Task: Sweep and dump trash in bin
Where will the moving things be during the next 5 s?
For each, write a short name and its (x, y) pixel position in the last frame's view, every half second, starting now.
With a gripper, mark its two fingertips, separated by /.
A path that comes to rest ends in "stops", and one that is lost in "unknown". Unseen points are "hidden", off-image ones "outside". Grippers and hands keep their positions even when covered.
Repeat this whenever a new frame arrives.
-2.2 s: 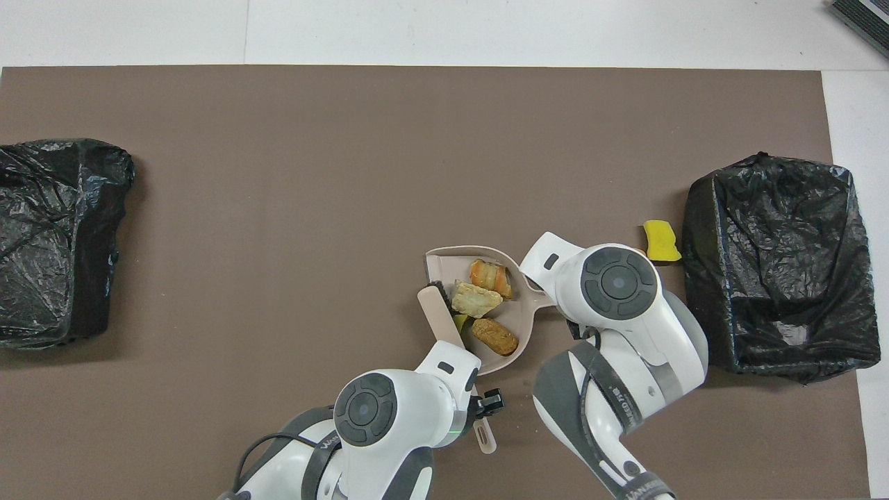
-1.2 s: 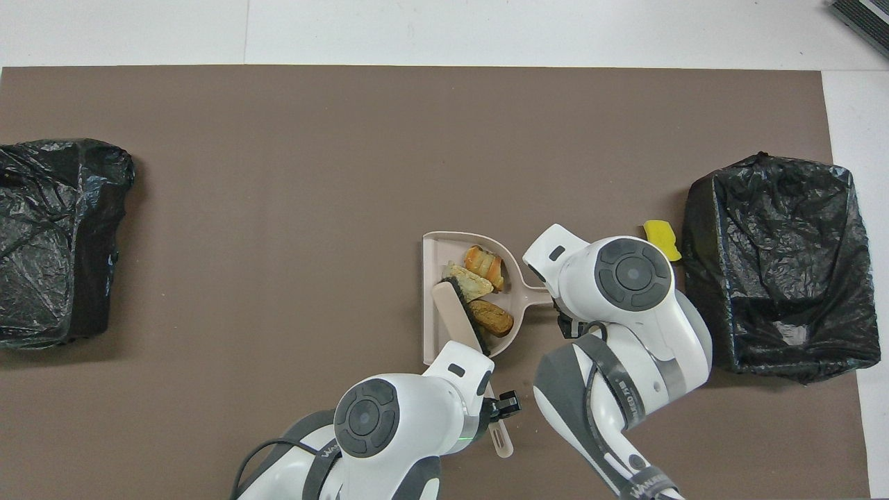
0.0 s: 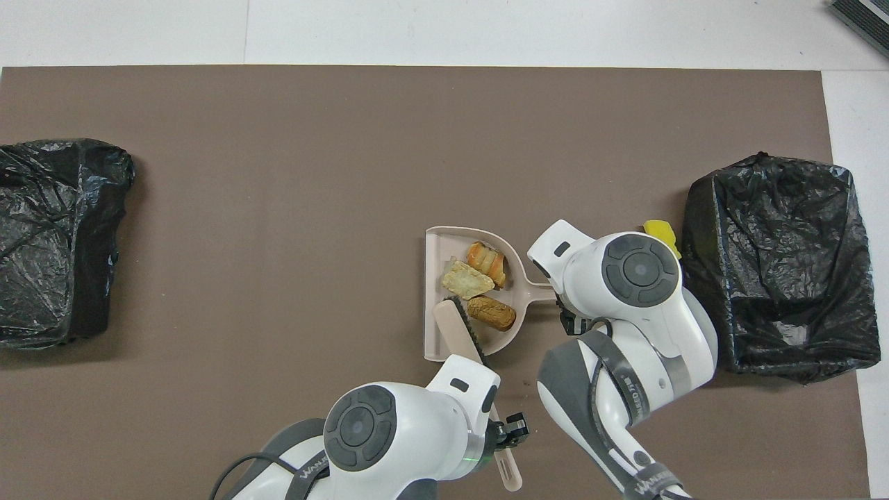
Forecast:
beige dustpan: (489, 293) (496, 296) (504, 300) (559, 281) (635, 255) (729, 214) (826, 225) (858, 233) (862, 244) (879, 241) (871, 229)
beige hand brush: (479, 393) (478, 425) (476, 457) (446, 472) (416, 471) (408, 471) stops
small croissant: (488, 264) (495, 267) (503, 271) (553, 251) (629, 224) (717, 185) (817, 195) (859, 201) (800, 214) (778, 221) (779, 222)
pale bread piece: (467, 279) (474, 283) (480, 286) (534, 268) (609, 241) (696, 199) (789, 205) (827, 212) (757, 219) (729, 221) (729, 221)
brown oval bread roll: (492, 312) (499, 316) (507, 319) (563, 300) (642, 275) (725, 239) (823, 247) (855, 253) (783, 263) (756, 272) (757, 274)
yellow wedge-shaped scrap: hidden hidden (482, 347) (540, 331) (620, 306) (699, 267) (793, 277) (828, 280) (813, 289) (823, 301) (801, 323)
robot's left gripper: (511, 437)/(497, 443) (510, 487)/(495, 492) outside outside outside outside outside outside (432, 430)/(381, 440) (387, 347)/(330, 351) (296, 301)/(227, 302)
robot's right gripper: (560, 282)/(561, 299) (565, 294)/(566, 311) (575, 289)/(576, 306) (623, 265)/(626, 283) (714, 235)/(718, 253) (812, 209)/(813, 228) outside outside outside outside outside

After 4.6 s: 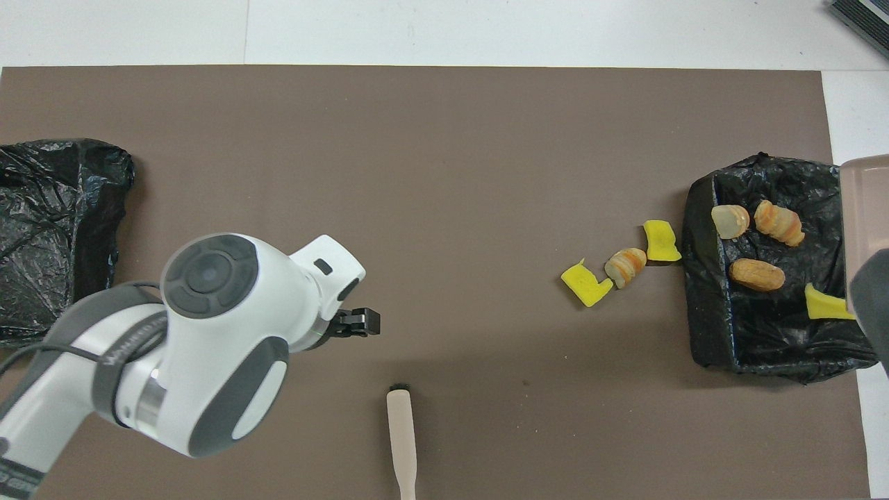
beige dustpan: (886, 239) (864, 225) (780, 223) (692, 205) (602, 194) (494, 200) (413, 219) (399, 215) stops
yellow wedge-shaped scrap: (829, 304) (790, 330) (789, 331) (789, 331) hidden (789, 331) stops
robot's left gripper: (363, 328)/(304, 331) (273, 292)/(201, 292) (187, 269)/(111, 265) (151, 265)/(75, 264) (137, 262)/(62, 257) (127, 239)/(51, 230) (124, 238)/(48, 227) (123, 238)/(47, 227) (112, 241)/(36, 231) (103, 247)/(26, 239) (94, 251)/(16, 244)
robot's right gripper: outside outside outside (782, 246)/(769, 264) (661, 258)/(643, 266) (515, 265)/(497, 266) (415, 282)/(398, 282) (410, 268)/(371, 266) (419, 288)/(365, 288) (425, 365)/(368, 370) (434, 450)/(377, 453)

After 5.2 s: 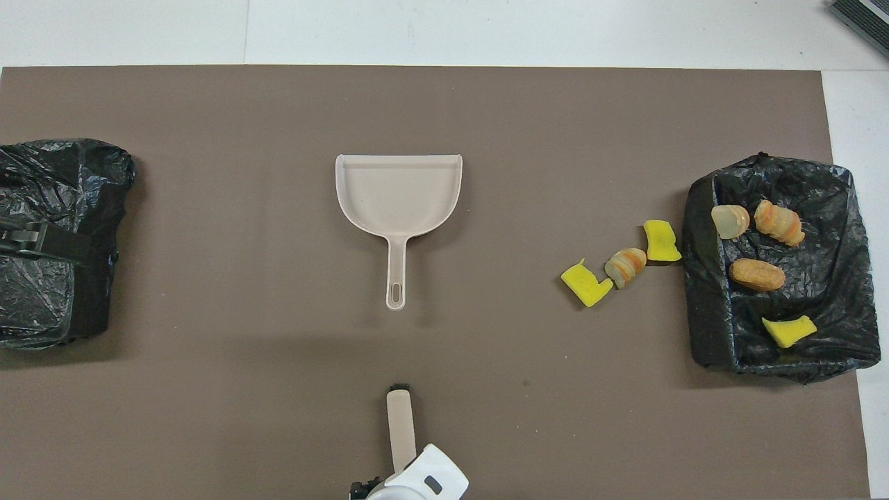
beige dustpan: (399, 215) (399, 215) (399, 215) (399, 215) (399, 215) (399, 215) (399, 215) (399, 215) (400, 214) (375, 204) (350, 210)
beige hand brush: (404, 468) (404, 468) (404, 468) (412, 459) (442, 433) (542, 368) (633, 317) (686, 292) (656, 293) (619, 293) (607, 291)
yellow blocky scrap: (661, 240) (661, 240) (661, 240) (661, 240) (661, 240) (661, 240) (661, 240) (661, 240) (648, 242) (594, 250) (565, 254)
yellow L-shaped scrap: (586, 283) (586, 283) (586, 283) (586, 283) (586, 283) (586, 283) (586, 283) (586, 283) (584, 285) (558, 306) (544, 318)
striped croissant piece: (625, 265) (625, 265) (625, 265) (625, 265) (625, 265) (625, 265) (625, 265) (625, 265) (617, 268) (581, 285) (560, 294)
robot's left gripper: (83, 255)/(3, 248) (72, 257)/outside (87, 259)/(6, 252) (199, 251)/(127, 248) (312, 258)/(251, 253) (397, 262)/(343, 265) (422, 268)/(370, 270) (421, 269)/(374, 270) (402, 267)/(385, 266) (356, 256)/(340, 248) (285, 257)/(274, 243)
robot's right gripper: (438, 479)/(381, 481) outside outside outside (442, 484)/(426, 482) (547, 407)/(530, 403) (649, 352)/(632, 350) (695, 331)/(679, 330) (666, 332)/(650, 332) (597, 345)/(582, 346) (619, 334)/(603, 334)

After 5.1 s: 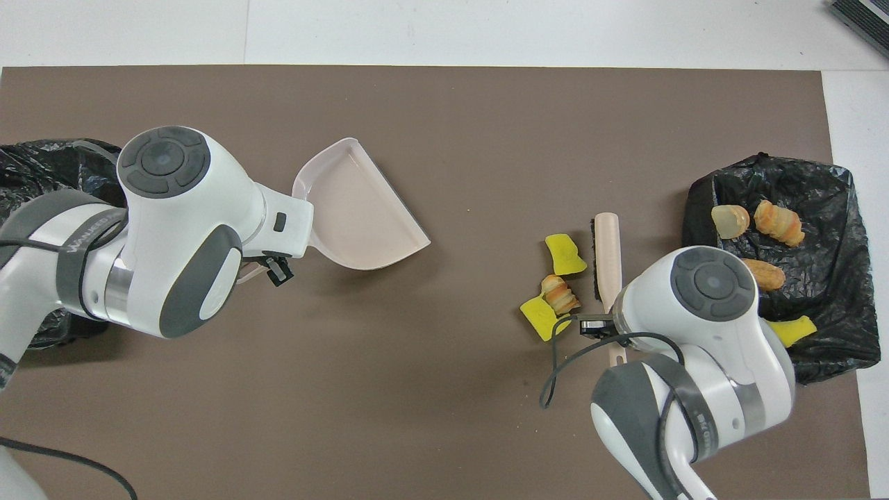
beige dustpan: (346, 214) (340, 250) (338, 286) (347, 290) (354, 292) (354, 292) (354, 292) (351, 290) (332, 280) (294, 257) (238, 234)
beige hand brush: (611, 290) (615, 317) (599, 334) (573, 337) (534, 337) (477, 343) (414, 357) (404, 367) (438, 395) (424, 418) (412, 439)
yellow blocky scrap: (565, 254) (564, 254) (561, 254) (550, 250) (519, 248) (464, 251) (391, 261) (352, 260) (337, 249) (302, 225) (245, 202)
yellow L-shaped scrap: (545, 318) (545, 318) (545, 318) (534, 314) (501, 305) (443, 311) (368, 322) (342, 300) (324, 289) (287, 265) (230, 246)
striped croissant piece: (560, 294) (559, 294) (558, 294) (550, 292) (520, 290) (463, 294) (395, 306) (373, 313) (357, 305) (321, 284) (269, 264)
robot's left gripper: (279, 261)/(269, 246) (253, 273)/(249, 255) (263, 309)/(260, 291) (272, 315)/(269, 298) (281, 314)/(278, 297) (280, 312)/(278, 295) (278, 312)/(276, 294) (277, 309)/(275, 292) (256, 295)/(255, 278) (214, 266)/(214, 248) (148, 250)/(148, 231)
robot's right gripper: (619, 333)/(603, 333) (627, 357)/(612, 355) (605, 366)/(590, 365) (574, 371)/(559, 369) (540, 369)/(526, 367) (476, 374)/(462, 372) (414, 393)/(399, 393) (410, 403)/(394, 404) (452, 434)/(435, 437) (437, 457)/(420, 459) (418, 484)/(403, 485)

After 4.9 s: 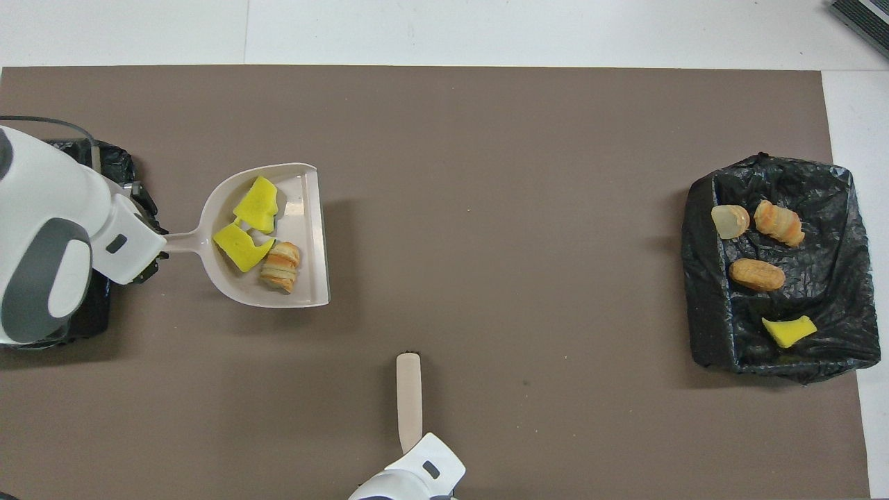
beige dustpan: (250, 236) (157, 222) (56, 216) (2, 222) hidden hidden hidden hidden hidden hidden hidden
yellow blocky scrap: (257, 204) (167, 190) (51, 184) hidden hidden hidden hidden hidden hidden hidden hidden
yellow L-shaped scrap: (242, 247) (151, 236) (42, 233) hidden hidden hidden hidden hidden (0, 269) hidden hidden
striped croissant piece: (281, 265) (193, 257) (91, 247) (7, 257) hidden hidden hidden (60, 271) stops
robot's left gripper: (159, 253)/(158, 234) (50, 248)/(49, 227) outside outside outside outside outside outside outside outside outside
robot's right gripper: (422, 483)/(406, 484) (422, 477)/(398, 478) (442, 454)/(385, 453) (512, 401)/(444, 409) (627, 306)/(558, 326) (754, 256)/(686, 276) (850, 246)/(779, 267) (882, 244)/(805, 252) (876, 242)/(798, 247) (874, 240)/(796, 245) outside/(810, 250)

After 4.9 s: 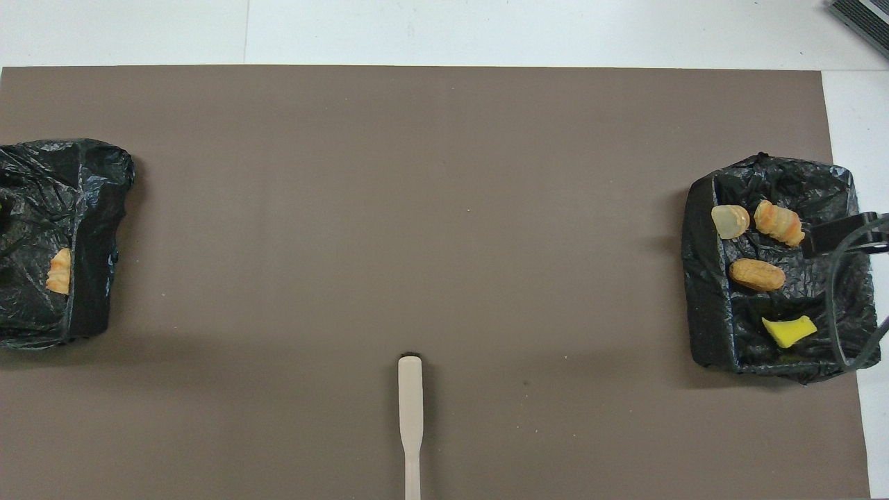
beige dustpan: hidden (0, 197) (67, 177) (208, 174) (308, 187) (369, 195) (399, 202) (414, 213) stops
robot's left gripper: outside outside outside (150, 242)/(132, 229) (280, 259)/(262, 253) (357, 259)/(339, 255) (398, 264)/(380, 262) (422, 271)/(405, 271) (418, 266)/(394, 267) (400, 248)/(350, 253) (340, 220)/(283, 227)

